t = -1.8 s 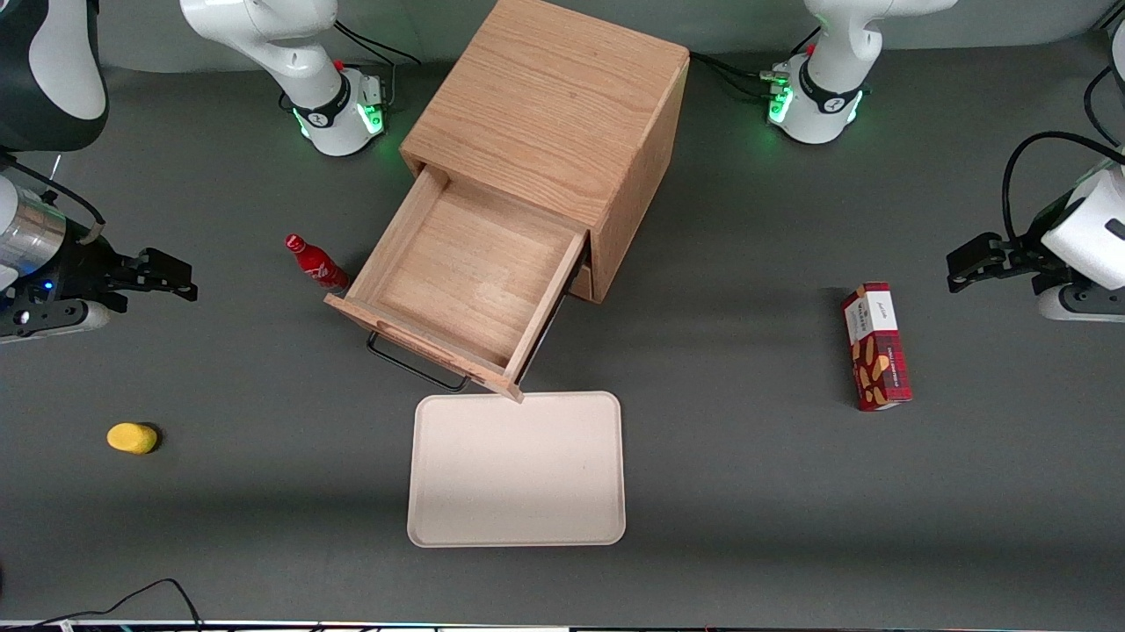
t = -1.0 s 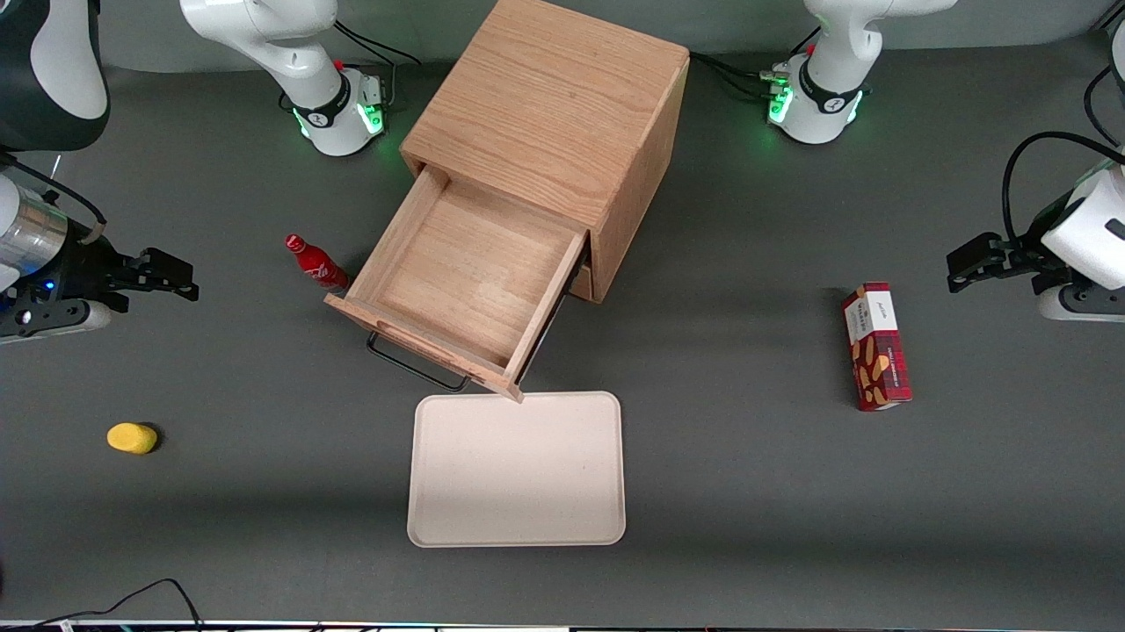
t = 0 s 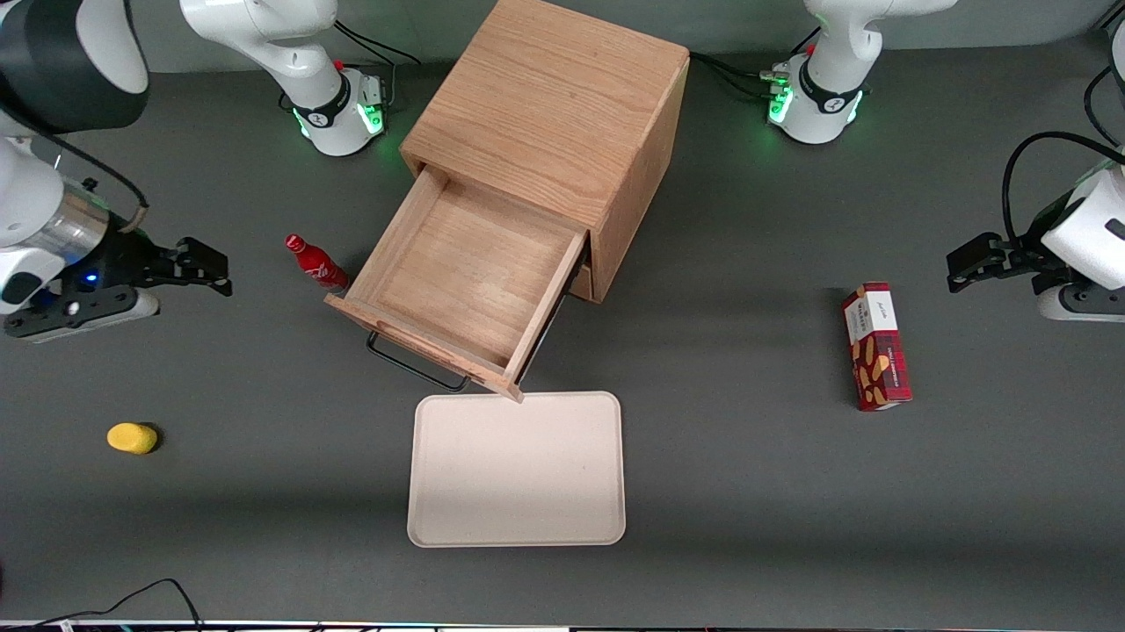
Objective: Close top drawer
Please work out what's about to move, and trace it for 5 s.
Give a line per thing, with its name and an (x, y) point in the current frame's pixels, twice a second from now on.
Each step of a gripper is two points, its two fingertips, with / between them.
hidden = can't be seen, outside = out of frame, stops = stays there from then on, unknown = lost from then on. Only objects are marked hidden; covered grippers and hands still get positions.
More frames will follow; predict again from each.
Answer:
gripper: (163, 308)/(229, 291) (261, 301)/(324, 270) (300, 319)/(357, 279) (324, 366)/(373, 317) (343, 390)/(387, 342) (356, 396)/(397, 350) (365, 400)/(404, 355) (371, 400)/(409, 355) (377, 401)/(414, 357) stops

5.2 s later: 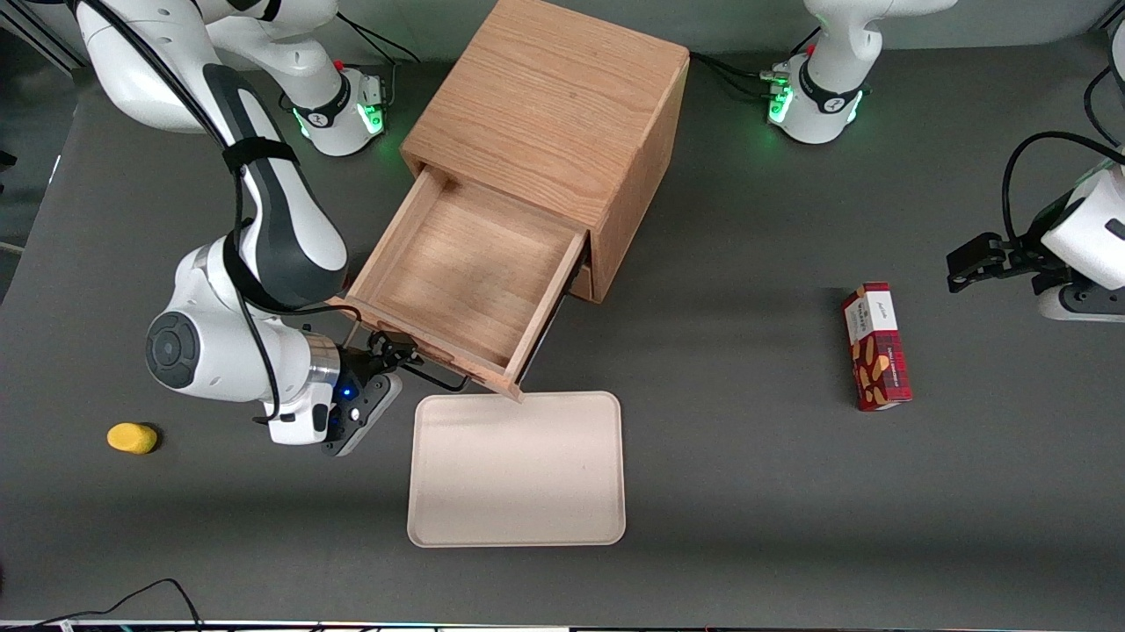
wooden top drawer: (466, 279) (469, 276) (475, 270) (481, 262) (486, 253) (490, 248) (490, 246) (493, 241) (497, 233) (501, 225) (505, 215)
gripper: (384, 405)/(419, 362) (387, 405)/(422, 363) (395, 396)/(430, 356) (404, 387)/(440, 348) (413, 373)/(450, 336) (415, 369)/(453, 331) (409, 372)/(447, 332) (412, 371)/(448, 329) (421, 363)/(455, 319) (432, 353)/(466, 309) (443, 342)/(476, 298)

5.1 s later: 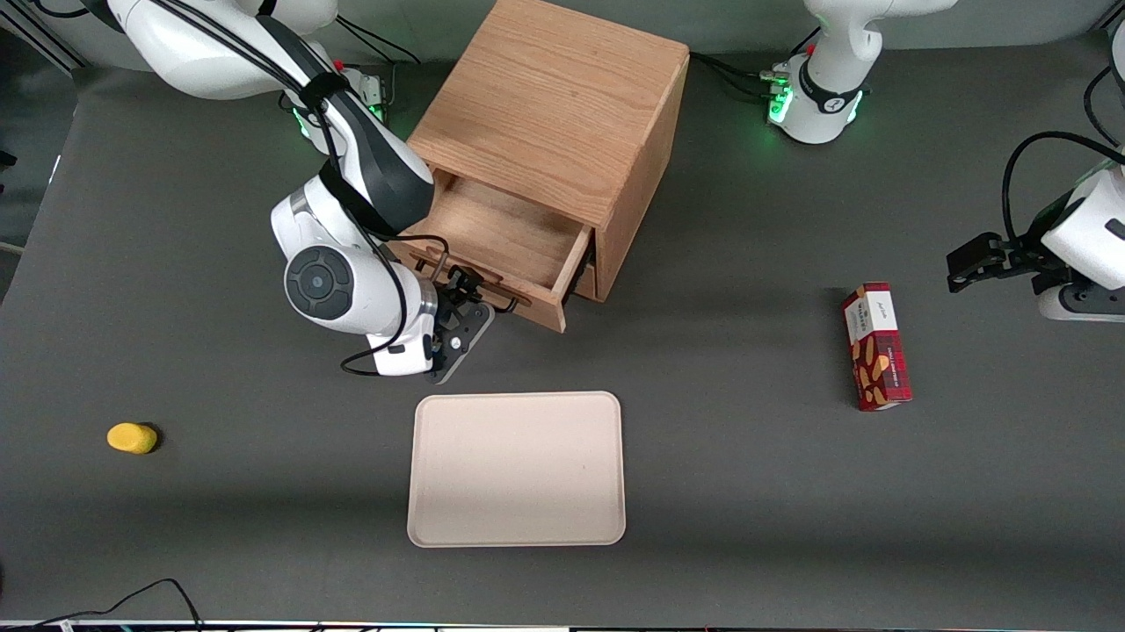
wooden top drawer: (506, 212) (513, 198) (520, 184) (526, 174) (533, 158) (537, 151) stops
gripper: (443, 339)/(476, 296) (449, 324)/(481, 280) (460, 312)/(493, 269) (467, 303)/(499, 260) (476, 286)/(509, 244) (481, 278)/(516, 236) (484, 271)/(520, 231) (483, 270)/(520, 231) (486, 265)/(525, 228) (479, 259)/(518, 221) (456, 253)/(500, 213)

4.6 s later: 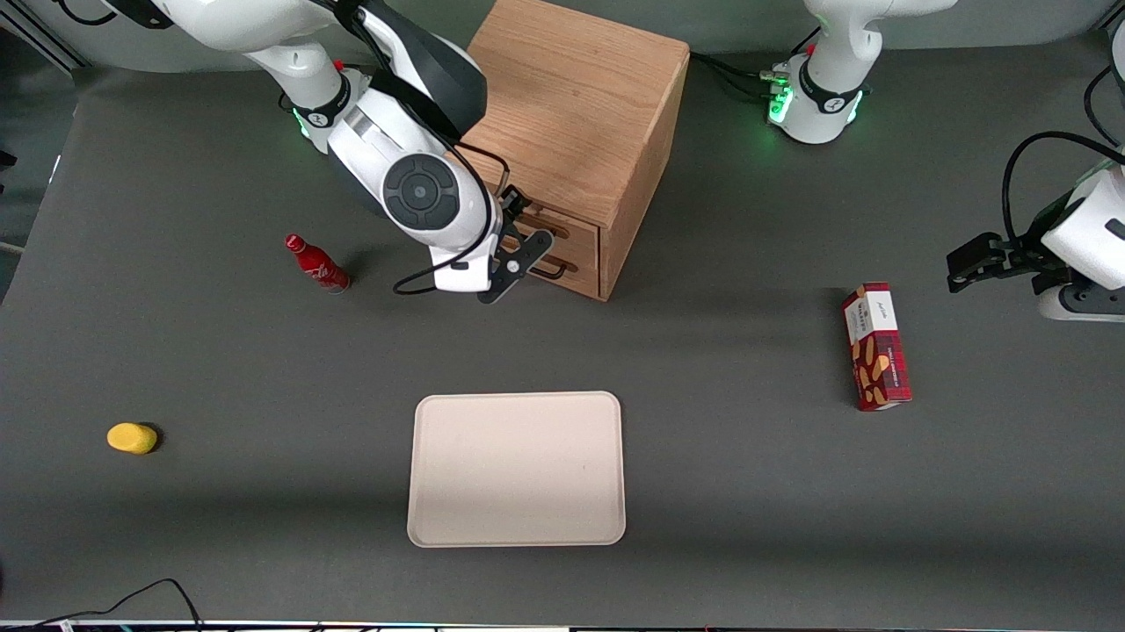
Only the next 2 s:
gripper: (476, 254)/(516, 215) (420, 274)/(469, 236) (244, 303)/(309, 279) (129, 313)/(195, 309) (121, 299)/(185, 298)

